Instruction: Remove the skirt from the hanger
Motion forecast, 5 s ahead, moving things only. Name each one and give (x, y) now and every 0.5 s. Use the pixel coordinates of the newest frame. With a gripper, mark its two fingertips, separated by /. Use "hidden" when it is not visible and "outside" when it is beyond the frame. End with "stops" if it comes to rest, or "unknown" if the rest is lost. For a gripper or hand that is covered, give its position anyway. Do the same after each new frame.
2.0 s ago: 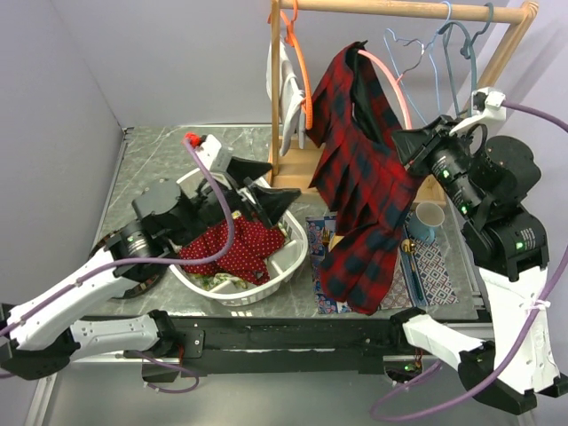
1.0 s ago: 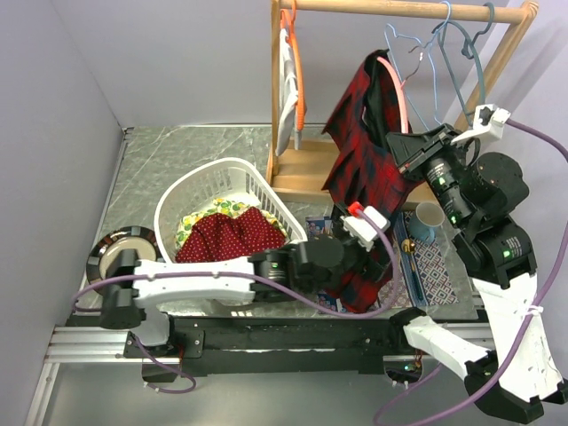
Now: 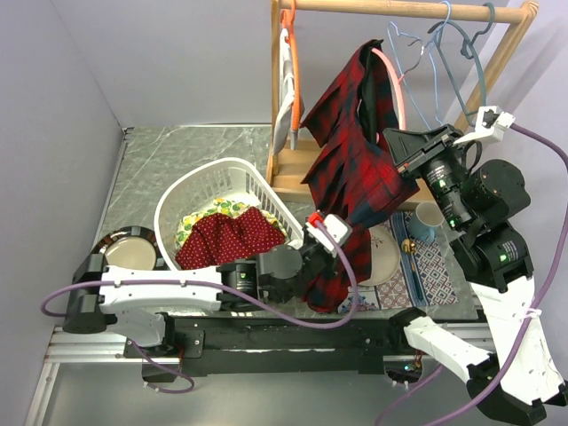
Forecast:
red plaid skirt: (357, 172) (353, 166) (334, 155) (323, 161) (273, 167) (221, 174) (192, 180) (200, 180) (191, 175) (194, 175) (179, 180)
pink hanger: (393, 108) (392, 98) (405, 110) (432, 133) (409, 160) (385, 187) (365, 210) (354, 219) (342, 234) (368, 207) (384, 191)
robot's left gripper: (351, 232)/(352, 233) (338, 224)/(339, 225) (300, 211)/(302, 212) (263, 174)/(264, 174) (209, 145)/(211, 145) (145, 111)/(147, 112) (155, 103)/(157, 103) (166, 88)/(168, 88) (143, 80)/(145, 80) (144, 81)/(146, 81) (87, 79)/(89, 79)
robot's right gripper: (389, 126)/(392, 127) (392, 119)/(395, 120) (407, 111)/(411, 112) (430, 145)/(434, 145) (399, 190)/(402, 188) (382, 211)/(385, 208) (390, 240)/(392, 236) (381, 257)/(383, 252) (375, 271)/(376, 265) (389, 256)/(391, 252) (407, 237)/(411, 233)

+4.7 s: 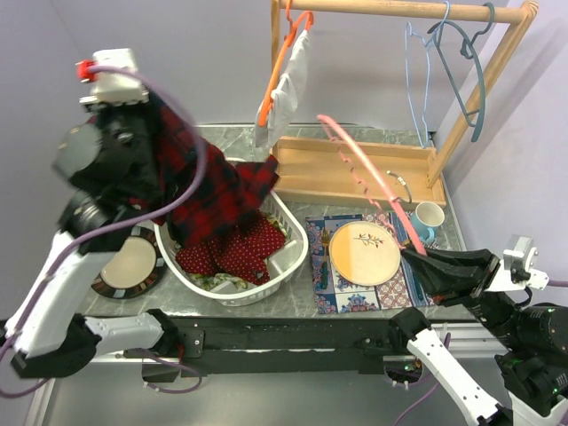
red plaid skirt: (195, 176) (164, 183) (166, 190) (211, 209) (230, 240) stops
pink hanger: (380, 193) (389, 189) (395, 185) (398, 181) (400, 180) (400, 180) (395, 180) (381, 174) (364, 152) (368, 116) (380, 82)
robot's left gripper: (124, 83)/(126, 82) (75, 83)/(77, 83) (145, 75)/(147, 75) (193, 134)/(195, 134) (232, 216)/(233, 216) (205, 223)/(232, 214) (221, 169)/(239, 168) (222, 233)/(239, 228) (210, 164)/(243, 164) (208, 181)/(241, 189) (203, 176)/(238, 182)
robot's right gripper: (402, 242)/(405, 238) (409, 235)/(412, 232) (410, 233)/(413, 230) (413, 229)/(416, 226) (413, 229)/(416, 226) (413, 229)/(416, 226) (410, 227)/(413, 225) (378, 198)/(381, 197) (354, 153)/(358, 153) (362, 116)/(366, 116) (379, 79)/(383, 79)

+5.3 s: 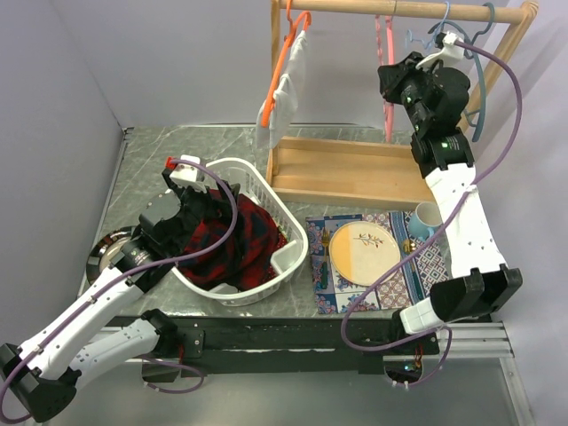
pink hanger: (387, 75) (375, 76) (377, 75) (369, 75) (371, 75) (375, 75) (369, 75) stops
orange hanger: (285, 63) (285, 63) (285, 63) (285, 63) (285, 63) (285, 63) (296, 61) (304, 60) (315, 53) (313, 57) (294, 81)
white cloth: (283, 95) (283, 95) (283, 95) (283, 95) (283, 95) (283, 95) (292, 95) (298, 97) (309, 89) (309, 97) (293, 128)
robot's left gripper: (203, 176)/(237, 183) (204, 176)/(238, 183) (206, 177)/(240, 183) (208, 170)/(242, 177) (238, 96)/(270, 102) (265, 81)/(289, 87) (286, 90)/(290, 91) (296, 85)/(300, 87) (307, 72)/(311, 74) (304, 85)/(309, 87) (258, 113)/(262, 114)
robot's right gripper: (380, 67)/(384, 68) (370, 68)/(386, 74) (379, 93)/(404, 103) (348, 149)/(368, 146) (371, 182)/(393, 172) (370, 185)/(393, 176) (372, 184)/(397, 176) (374, 185)/(399, 176) (375, 188)/(402, 179) (376, 190)/(401, 180) (368, 182)/(382, 174)

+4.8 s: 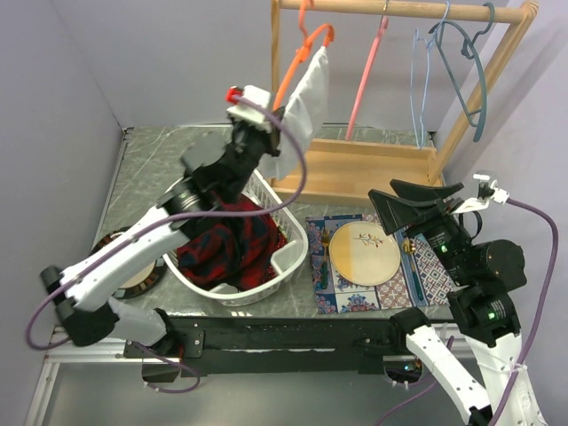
orange hanger: (299, 69) (284, 107) (276, 136) (275, 141) (274, 123) (298, 114) (315, 119) (296, 140) (330, 147) (349, 152) (345, 151)
white cloth: (297, 117) (283, 152) (274, 179) (271, 183) (277, 158) (303, 140) (316, 139) (296, 148) (303, 152) (325, 179) (304, 171)
robot's left gripper: (278, 104)/(282, 106) (239, 138)/(243, 139) (252, 175)/(256, 177) (245, 173)/(249, 176) (246, 176)/(250, 178) (222, 167)/(254, 196) (253, 183)/(277, 218) (264, 197)/(267, 201) (261, 195)/(261, 195) (264, 199)/(264, 199) (241, 181)/(241, 181)
robot's right gripper: (369, 186)/(389, 177) (351, 170)/(357, 167) (300, 159)/(307, 161) (260, 151)/(271, 155) (246, 144)/(247, 145) (264, 145)/(265, 145) (280, 162)/(280, 161) (275, 177)/(274, 176) (303, 180)/(303, 179) (316, 183)/(317, 183) (312, 185)/(313, 185)

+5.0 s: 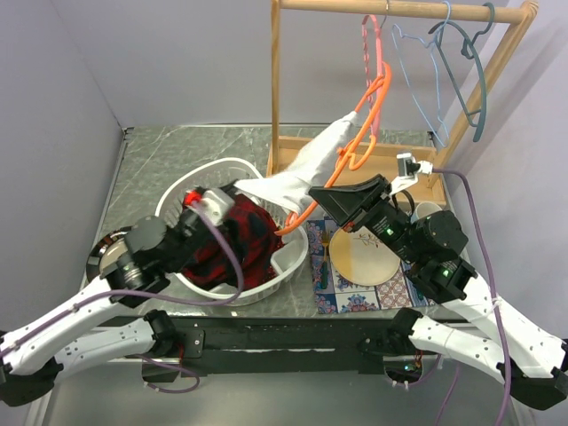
orange hanger: (344, 151) (368, 155) (375, 157) (382, 159) (374, 160) (359, 161) (335, 151) (330, 134) (340, 129) (345, 133) (315, 100)
white cloth: (302, 170) (208, 190) (184, 211) (213, 236) (225, 246) stops
robot's left gripper: (237, 179)/(237, 179) (147, 131)/(147, 131) (163, 133)/(163, 133) (234, 177)/(234, 177) (225, 236)/(232, 234) (204, 212)/(233, 205) (214, 190)/(246, 198) (254, 178)/(280, 205) (273, 168)/(296, 195) (291, 188)/(294, 192) (261, 165)/(264, 168)
robot's right gripper: (312, 186)/(313, 186) (326, 190)/(327, 190) (332, 195)/(332, 194) (339, 197)/(340, 196) (340, 198)/(341, 197) (329, 199)/(329, 198) (299, 181)/(299, 181) (300, 149)/(301, 150) (302, 146)/(302, 147) (309, 157)/(315, 160) (364, 181)/(368, 176)

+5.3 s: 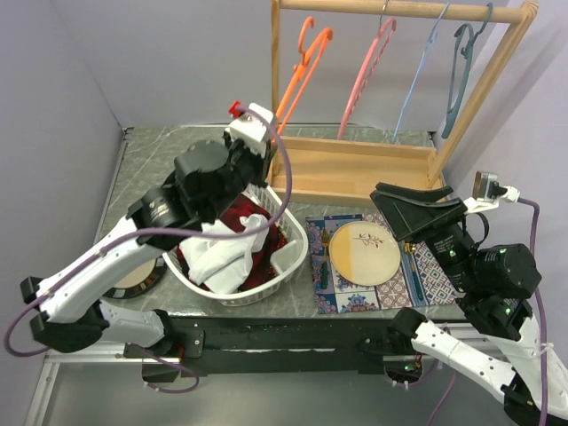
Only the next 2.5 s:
orange hanger: (299, 82) (303, 59) (306, 52) (304, 52) (303, 56) (298, 58)
robot's left gripper: (272, 143)/(275, 145) (281, 110)/(285, 112) (288, 97)/(292, 98) (286, 94)/(290, 95) (277, 112)/(298, 121) (236, 127)/(266, 152)
robot's right gripper: (370, 186)/(375, 180) (379, 192)/(383, 184) (388, 197)/(392, 187) (384, 199)/(390, 189) (383, 198)/(393, 189) (367, 181)/(389, 179)

